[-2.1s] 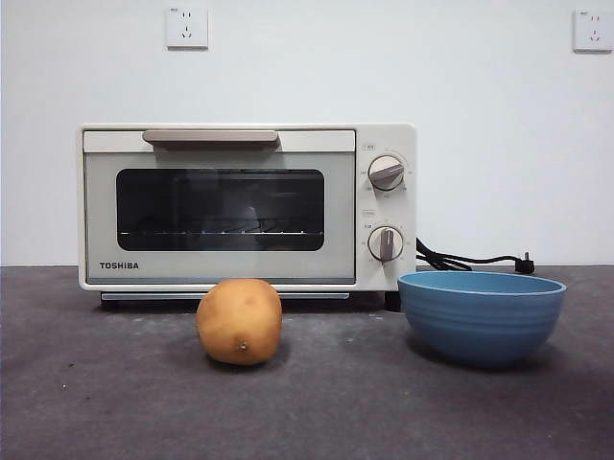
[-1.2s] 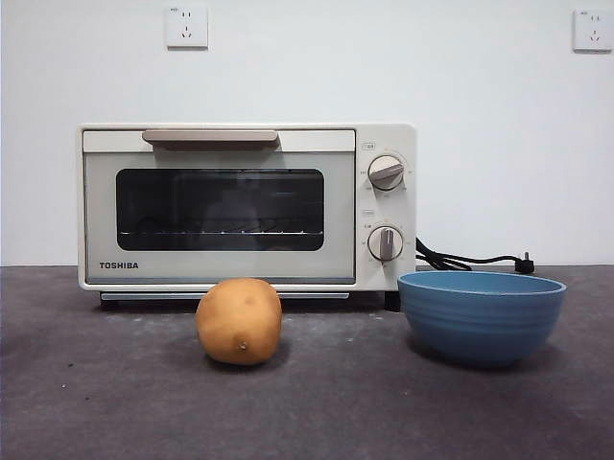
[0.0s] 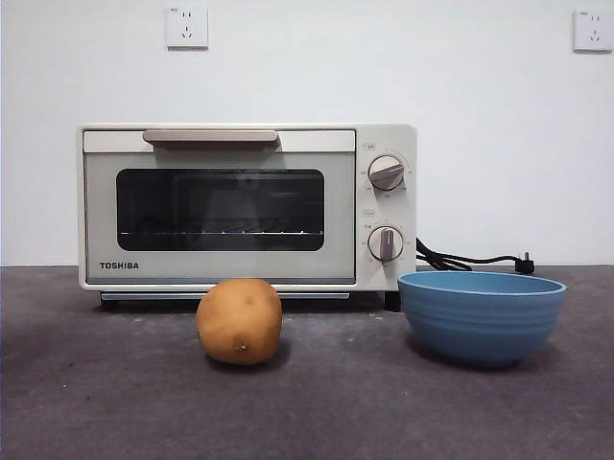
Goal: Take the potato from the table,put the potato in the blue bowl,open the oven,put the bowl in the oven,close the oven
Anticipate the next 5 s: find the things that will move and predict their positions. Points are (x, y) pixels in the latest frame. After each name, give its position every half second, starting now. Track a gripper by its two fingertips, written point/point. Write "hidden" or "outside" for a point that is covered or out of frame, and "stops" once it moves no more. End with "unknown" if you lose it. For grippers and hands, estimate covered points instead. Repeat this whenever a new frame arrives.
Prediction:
orange-brown potato: (240, 321) (240, 321) (240, 321) (240, 321) (240, 321) (243, 306) (248, 282) (444, 151) (474, 276) (474, 306) (476, 310)
right gripper: outside outside outside (328, 31)/(405, 82) (202, 159)/(307, 211) (196, 252)/(294, 271) (206, 273)/(289, 279) (400, 152)/(481, 144) (425, 283)/(503, 273) (432, 312)/(506, 308) (423, 306)/(502, 303)

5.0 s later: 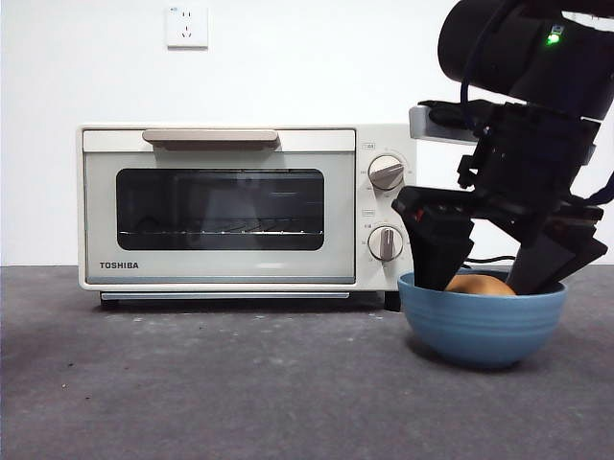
oven door with window and handle: (220, 206) (220, 206) (220, 206) (220, 206) (220, 206) (218, 207) (203, 227) (195, 293) (195, 300) stops
left gripper: outside outside (135, 51)/(137, 46) (163, 84)/(164, 80) (184, 121)/(187, 118) (197, 130)/(201, 127) (182, 196)/(189, 191) (163, 145)/(171, 141) outside outside outside
right gripper: (423, 309)/(502, 305) (457, 210)/(536, 208) (520, 82)/(593, 80) (555, 27)/(612, 27) (562, 22)/(612, 23) (562, 22)/(612, 23) (573, 32)/(612, 35) (564, 94)/(612, 100) (543, 217)/(612, 230) (530, 284)/(590, 293) (544, 309)/(562, 311)

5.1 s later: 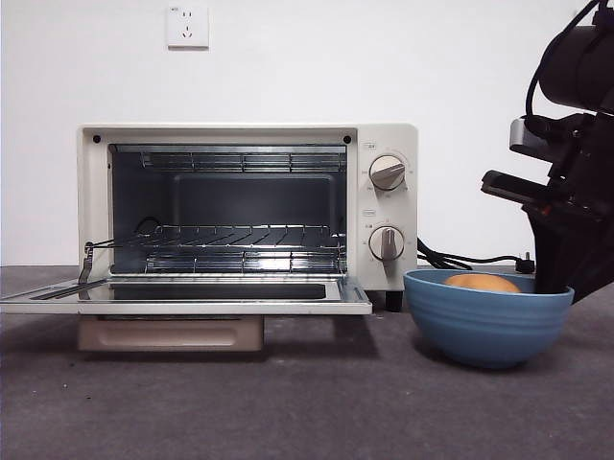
orange-brown potato: (483, 310) hidden (267, 177) (270, 187) (273, 204) (273, 204) (273, 204) (273, 204) (273, 204) hidden hidden
blue bowl: (488, 317) (390, 163) (262, 182) (268, 191) (272, 211) (272, 211) (272, 211) (272, 211) (272, 211) (275, 206) (279, 202)
oven door with window and handle: (195, 300) (195, 300) (195, 300) (195, 300) (195, 300) (195, 300) (195, 300) (195, 300) (195, 300) (195, 287) (211, 211)
left gripper: outside outside outside outside outside outside (11, 58)/(14, 54) outside (10, 324)/(12, 319) (38, 313)/(42, 308) (83, 215)/(86, 210)
right gripper: (547, 310)/(558, 311) (452, 161)/(462, 165) (318, 184)/(325, 190) (317, 190)/(323, 194) (311, 194)/(336, 211) (322, 172)/(346, 179) outside outside outside outside outside

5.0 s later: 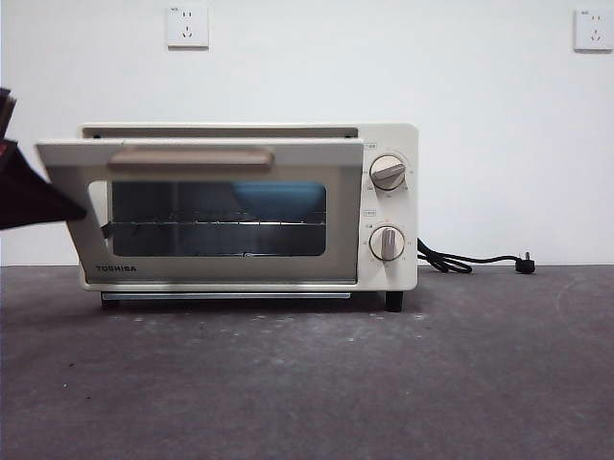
left gripper: (83, 217)/(85, 212) (96, 169)/(98, 164) (79, 77)/(82, 72) outside outside outside outside outside outside outside outside

